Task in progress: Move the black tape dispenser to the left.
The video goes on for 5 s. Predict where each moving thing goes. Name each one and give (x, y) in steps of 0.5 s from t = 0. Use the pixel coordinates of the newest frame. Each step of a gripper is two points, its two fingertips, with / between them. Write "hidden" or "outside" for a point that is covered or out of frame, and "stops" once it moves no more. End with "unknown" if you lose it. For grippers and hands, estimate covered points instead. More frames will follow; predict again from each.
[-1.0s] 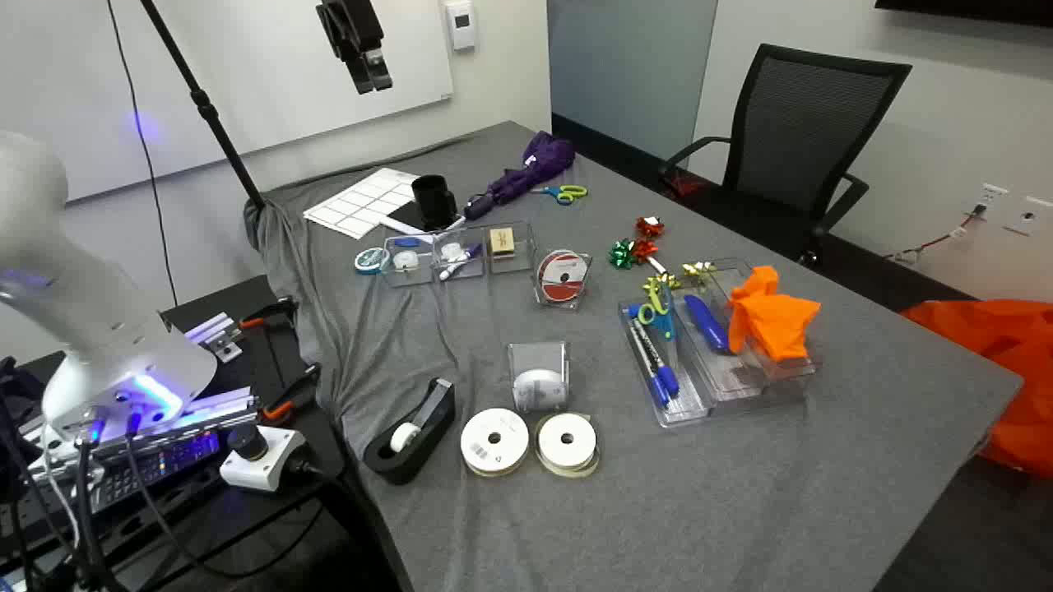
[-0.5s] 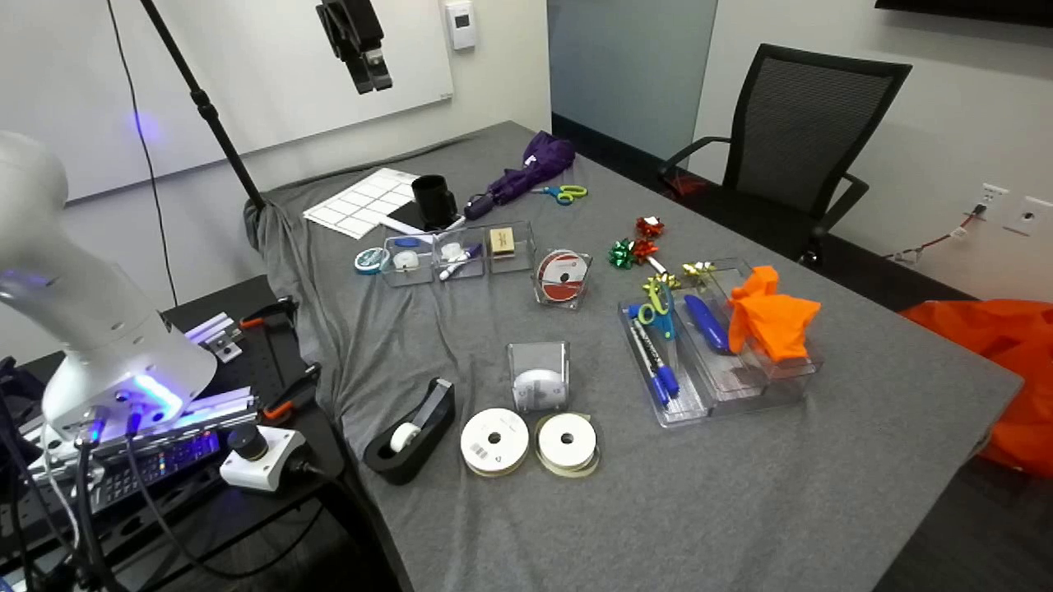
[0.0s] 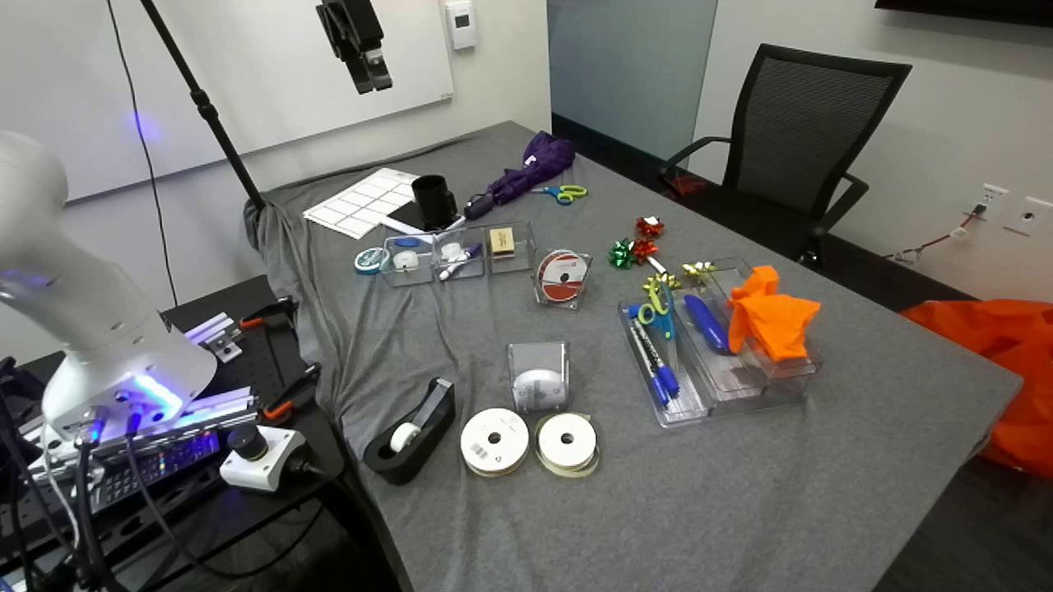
gripper: (386, 83)/(368, 89) (399, 107)/(380, 110) (419, 201)/(388, 194) (418, 285)/(371, 272) (425, 305)/(371, 295) (426, 324)/(372, 312) (430, 390)/(377, 373) (438, 438)/(385, 419) (438, 452)/(387, 431) (432, 459)/(394, 443) (435, 457)/(399, 443)

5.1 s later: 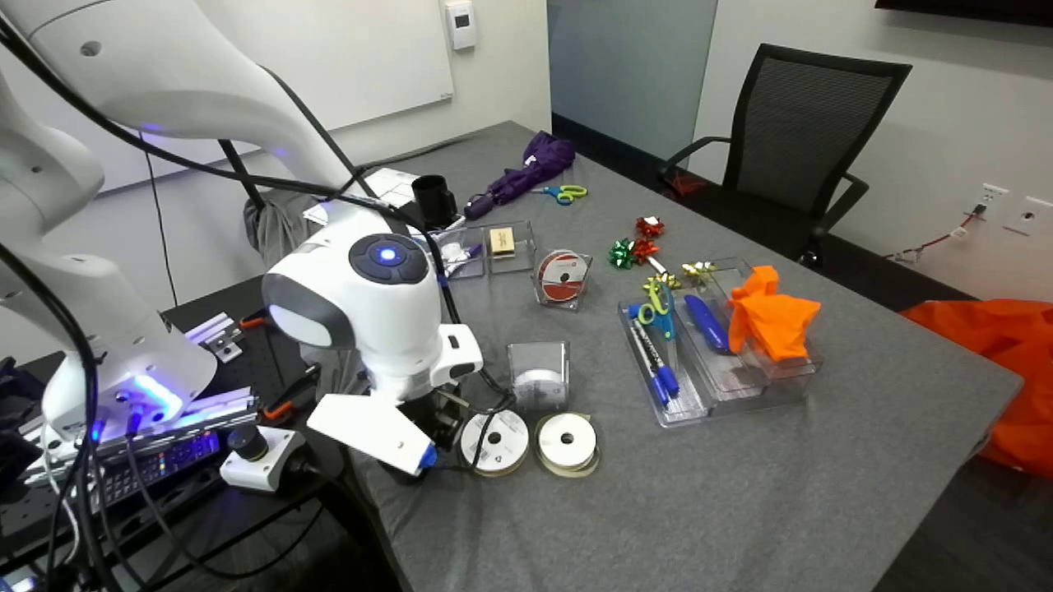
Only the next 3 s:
black tape dispenser: (413, 433) (426, 379) (440, 325) (453, 275) (459, 292) (465, 313) (467, 319)
gripper: (436, 453)/(401, 439) (449, 389)/(418, 374) (462, 311)/(439, 294) (455, 293)/(443, 273) (458, 310)/(452, 289) (463, 332)/(461, 311) (470, 337)/(461, 308)

